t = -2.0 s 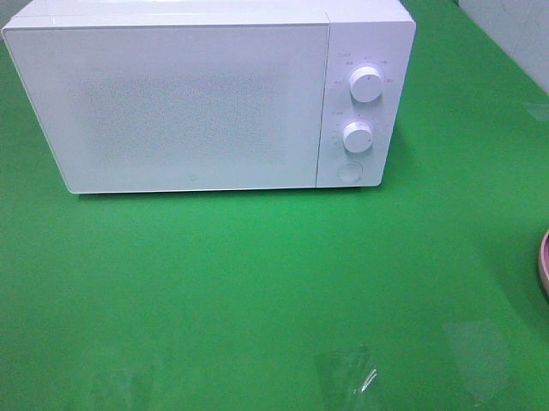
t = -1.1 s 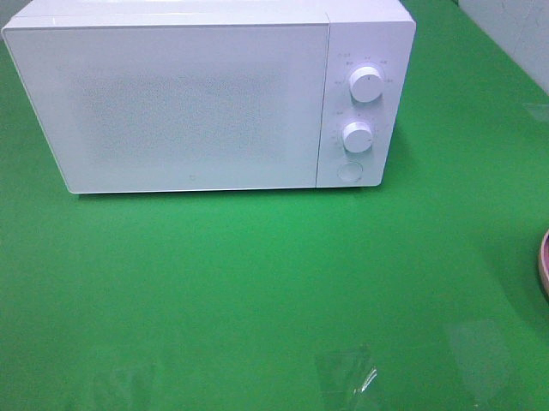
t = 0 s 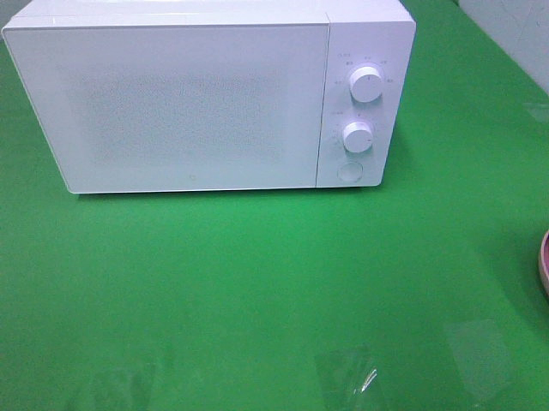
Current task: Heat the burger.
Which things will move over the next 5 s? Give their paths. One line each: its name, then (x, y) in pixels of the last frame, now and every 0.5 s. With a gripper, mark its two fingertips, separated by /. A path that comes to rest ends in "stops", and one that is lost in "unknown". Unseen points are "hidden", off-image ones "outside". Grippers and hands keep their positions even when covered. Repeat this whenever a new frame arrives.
black robot gripper: outside outside (495, 99)/(502, 92) (440, 118)/(447, 111) (394, 145)/(401, 140) (354, 153)/(361, 150) (349, 150)/(356, 145) (354, 150)/(361, 141) (372, 182)/(372, 175) (371, 179)/(371, 172) (353, 178)/(353, 172)

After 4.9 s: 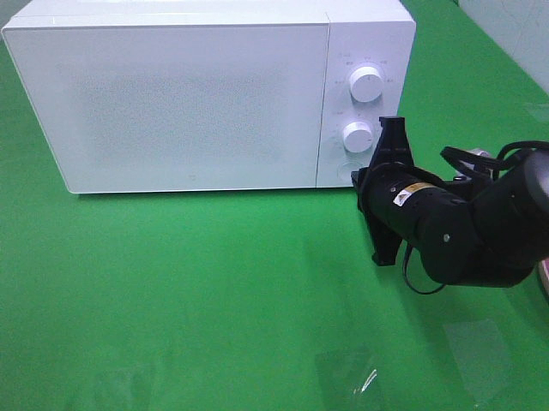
white microwave door: (177, 108) (177, 108) (177, 108) (177, 108) (173, 126) (141, 166) (108, 189) (103, 192) stops
black robot gripper: (354, 179)/(354, 173) (347, 174)/(347, 168) (348, 174)/(348, 168) (346, 173)/(346, 167) (343, 173)/(343, 167) (342, 173)/(342, 167) (343, 173)/(343, 167) (344, 175)/(345, 169) (345, 181)/(348, 174) (347, 187)/(351, 180) (409, 210)/(416, 205)

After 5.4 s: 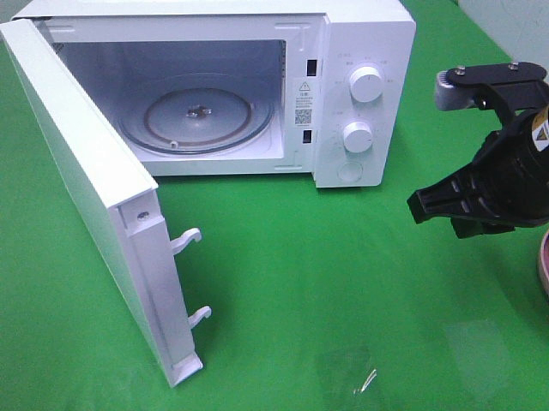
black robot gripper: (459, 229)/(468, 224) outside outside outside (547, 313)/(547, 274) (547, 313)/(547, 280) (547, 313)/(547, 291) (547, 311)/(547, 298) (547, 299)/(547, 288) (547, 284)/(547, 273) (547, 276)/(547, 265)

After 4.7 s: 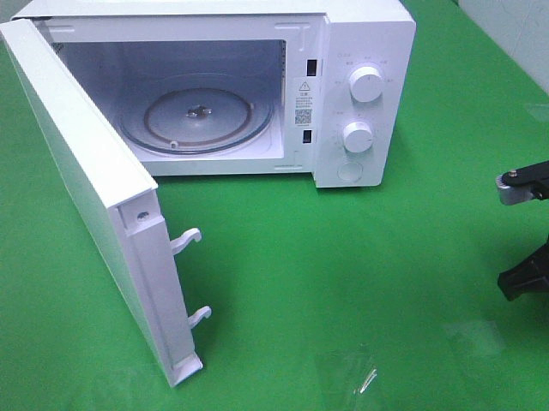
pink plate: hidden hidden (547, 233) (547, 256) (547, 268) (527, 250) (486, 233) (436, 225) (402, 235) (379, 234) (353, 212)
burger with lettuce: hidden hidden hidden hidden (547, 235) (507, 217) (452, 204) (398, 201) (361, 220) (342, 220) (324, 200)
black robot gripper: (547, 277)/(547, 266) (547, 275)/(547, 264) (547, 281)/(547, 270) (547, 310)/(547, 298) (547, 322)/(547, 310) (540, 300)/(542, 288) (512, 280)/(515, 268) (475, 269)/(477, 257) (454, 277)/(456, 265) (440, 271)/(442, 259) (421, 244)/(423, 232)

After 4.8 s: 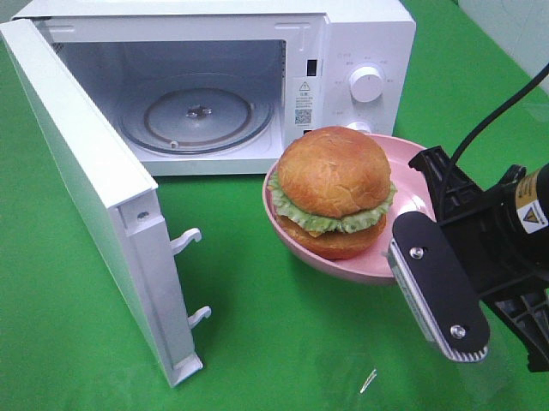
pink plate: (362, 207) (340, 219) (311, 188) (273, 170) (239, 156) (217, 150) (210, 137) (202, 123) (207, 113) (206, 109) (204, 106)
burger with lettuce: (332, 193) (311, 210) (286, 176) (249, 158) (215, 144) (195, 139) (186, 125) (178, 111) (183, 100) (182, 96) (180, 93)
black robot gripper: (427, 240)/(430, 228) (411, 249)/(413, 237) (378, 213)/(381, 202) (334, 193)/(336, 183) (293, 178)/(295, 168) (266, 172)/(268, 162) (250, 158)/(251, 149) (234, 145)/(235, 135) (226, 135)/(227, 126) (223, 131)/(224, 122) (219, 130)/(220, 120)

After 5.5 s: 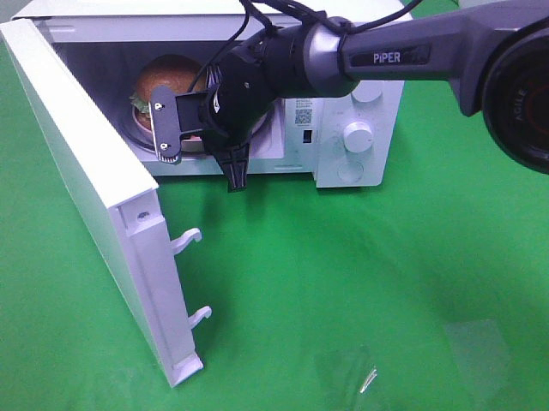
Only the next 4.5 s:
black robot gripper: (213, 134)/(214, 123) (219, 153)/(219, 113) (230, 168)/(230, 107) (267, 189)/(267, 114) (301, 187)/(303, 108) (359, 166)/(389, 94) (487, 183)/(516, 123) (523, 205)/(547, 163) outside outside

